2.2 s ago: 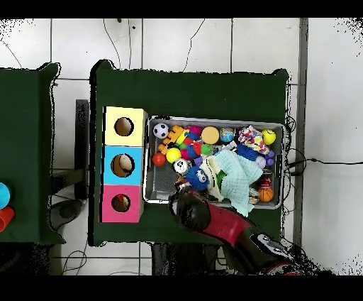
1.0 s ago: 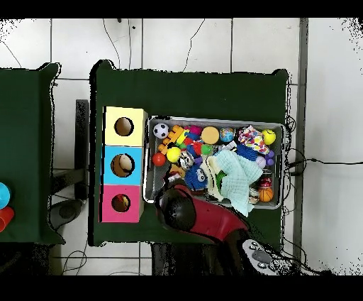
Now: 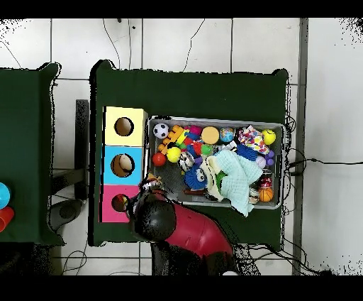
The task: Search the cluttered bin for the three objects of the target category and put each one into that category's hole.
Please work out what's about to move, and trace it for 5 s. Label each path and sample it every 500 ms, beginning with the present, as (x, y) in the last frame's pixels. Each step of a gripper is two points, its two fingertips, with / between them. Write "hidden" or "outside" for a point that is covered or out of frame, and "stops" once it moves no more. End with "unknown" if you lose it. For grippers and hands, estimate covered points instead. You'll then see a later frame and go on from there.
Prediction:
small brown plush animal: (154, 183) (130, 196) (120, 207) (125, 207) (130, 205) (134, 202) (138, 199) (139, 197) (138, 197) stops
gripper: (158, 187)/(159, 188) (131, 203)/(132, 204) (122, 214)/(123, 215) (128, 213)/(129, 215) (134, 210)/(134, 211) (136, 206)/(138, 213) (142, 196)/(144, 208) (139, 192)/(140, 204) (135, 194)/(136, 206) (133, 196)/(135, 208) (134, 202)/(134, 202)

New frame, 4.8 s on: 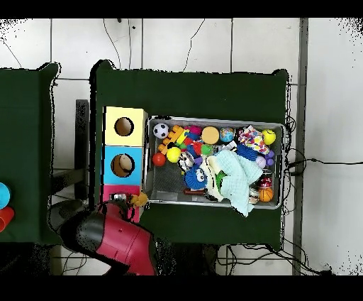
small brown plush animal: (138, 200) (138, 200) (134, 200) (123, 200) (124, 200) (123, 202) stops
gripper: (133, 198)/(135, 207) (134, 202)/(134, 202) (132, 202)/(132, 202) (118, 198)/(118, 198) (118, 197)/(118, 197) (117, 202)/(117, 202) (114, 209)/(116, 221) (118, 204)/(120, 216) (119, 202)/(121, 214) (124, 199)/(126, 211) (125, 196)/(127, 208)

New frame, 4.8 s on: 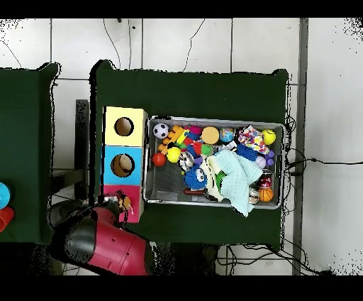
gripper: (124, 197)/(126, 209) (131, 198)/(131, 198) (126, 198)/(126, 198) (120, 203)/(120, 203) (122, 207)/(122, 207) (127, 200)/(127, 200) (126, 196)/(126, 196) (126, 195)/(126, 195) (126, 196)/(126, 196) (123, 198)/(123, 198) (122, 196)/(122, 196)

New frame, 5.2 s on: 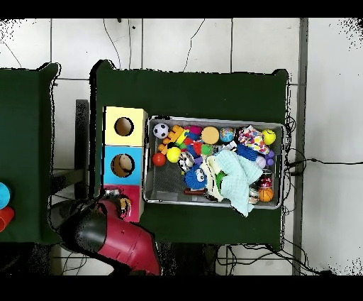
gripper: (122, 196)/(122, 196) (124, 205)/(124, 205) (122, 207)/(122, 207) (120, 203)/(120, 203) (122, 204)/(122, 204) (125, 203)/(125, 203) (126, 203)/(126, 203) (125, 209)/(125, 209) (129, 224)/(129, 224) (152, 222)/(152, 222) (182, 215)/(182, 215)

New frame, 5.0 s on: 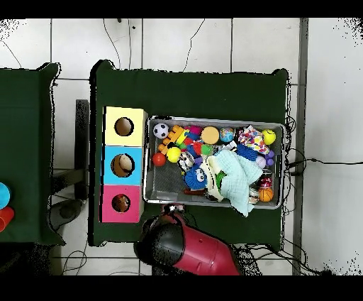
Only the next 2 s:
gripper: (182, 215)/(182, 215) (200, 211)/(200, 211) (198, 215)/(198, 215) (195, 215)/(195, 215) (194, 216)/(194, 216)

